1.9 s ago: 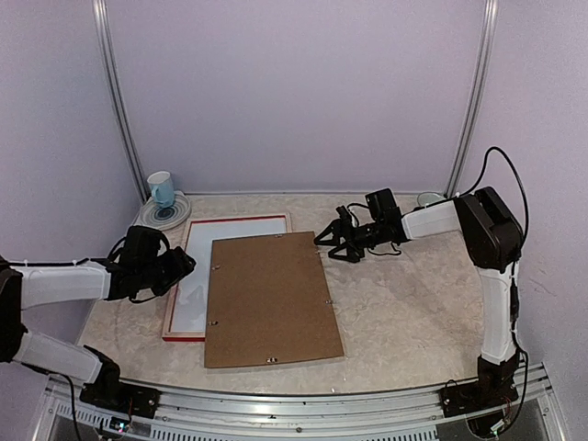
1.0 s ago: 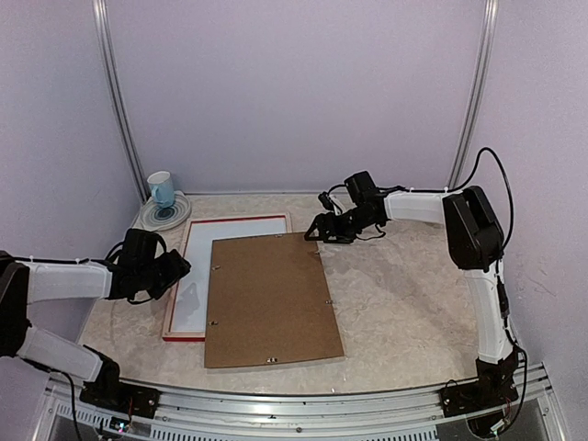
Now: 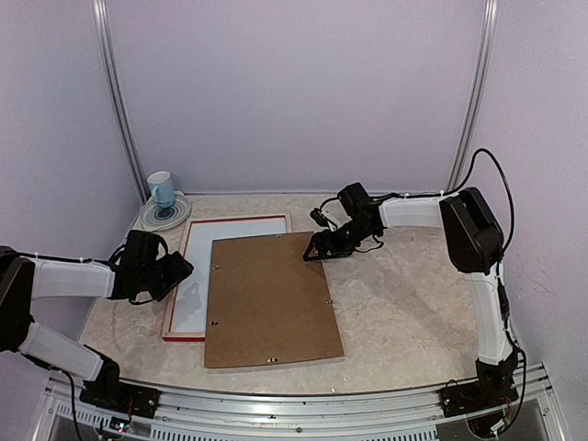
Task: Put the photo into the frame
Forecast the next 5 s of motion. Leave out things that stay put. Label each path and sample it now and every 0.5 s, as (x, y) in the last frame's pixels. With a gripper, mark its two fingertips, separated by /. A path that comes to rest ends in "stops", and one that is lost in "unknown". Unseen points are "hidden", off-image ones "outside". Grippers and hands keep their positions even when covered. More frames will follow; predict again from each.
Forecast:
robot's right gripper: (305, 259)/(322, 258) (302, 250)/(320, 245) (300, 261)/(317, 251) (300, 262)/(317, 250) (298, 258)/(315, 245) (298, 262)/(316, 249) (296, 260)/(314, 247) (310, 276)/(330, 262) (319, 316)/(337, 299) (313, 324)/(330, 309) (312, 321)/(329, 305)

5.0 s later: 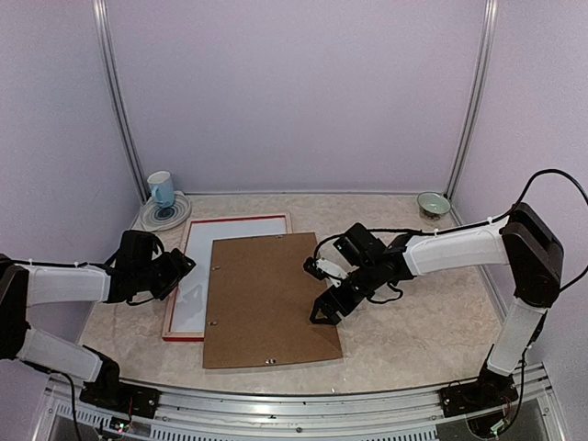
brown backing board: (269, 301) (269, 301) (269, 301) (269, 301) (269, 301) (268, 302) (274, 304) (290, 299) (299, 290) (301, 285) (300, 283)
red-edged wooden picture frame: (237, 278) (237, 278) (237, 278) (237, 278) (237, 278) (240, 278) (249, 281) (265, 285) (278, 286) (287, 288) (292, 289)
robot's left gripper: (176, 281)/(193, 263) (176, 281)/(193, 263) (168, 285)/(190, 263) (168, 281)/(189, 259) (175, 269)/(195, 249) (179, 264)/(196, 247) (186, 265)/(202, 249) (202, 268)/(219, 253) (218, 272)/(235, 258) (227, 276)/(245, 262) (230, 278)/(248, 264)
robot's right gripper: (312, 321)/(329, 305) (308, 315)/(327, 298) (326, 280)/(345, 276) (324, 279)/(338, 283) (320, 273)/(329, 281) (318, 273)/(325, 280) (324, 280)/(324, 280) (345, 275)/(346, 276) (354, 265)/(354, 265) (354, 258)/(354, 259) (353, 259)/(354, 259)

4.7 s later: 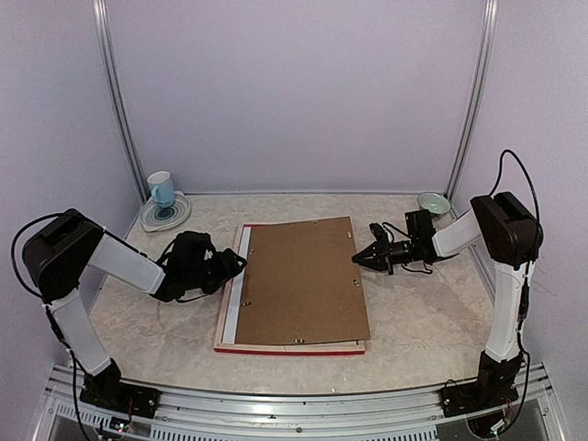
robot's left gripper: (228, 277)/(246, 263) (230, 278)/(249, 264) (230, 279)/(249, 264) (229, 279)/(248, 264) (230, 280)/(249, 265) (228, 281)/(248, 265) (215, 271)/(240, 258) (207, 263)/(238, 253) (202, 250)/(232, 240) (199, 247)/(229, 237) (205, 248)/(234, 237)
robot's right gripper: (355, 260)/(355, 260) (350, 258)/(350, 258) (345, 260)/(345, 260) (340, 260)/(344, 265) (345, 252)/(354, 258) (351, 242)/(366, 246) (346, 241)/(366, 241) (349, 242)/(377, 238) (349, 232)/(379, 227) (363, 240)/(392, 238) (358, 234)/(385, 237)

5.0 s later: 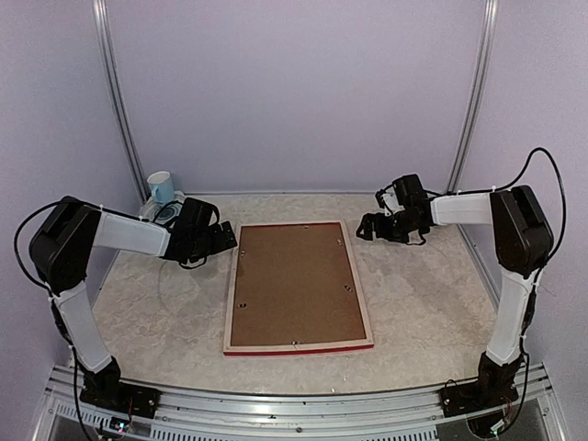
brown backing board: (294, 286) (294, 286) (297, 286) (303, 289) (308, 294) stops
red-edged wooden picture frame: (295, 289) (295, 289) (298, 289) (303, 292) (308, 298) stops
robot's left gripper: (205, 248)/(234, 237) (218, 260)/(246, 249) (233, 264)/(261, 253) (242, 268)/(270, 258) (244, 271)/(273, 262) (229, 255)/(258, 246) (232, 261)/(257, 256) stops
robot's right gripper: (358, 234)/(385, 237) (347, 241)/(369, 247) (345, 244)/(365, 250) (343, 254)/(363, 260) (346, 262)/(370, 267) (361, 246)/(387, 249) stops

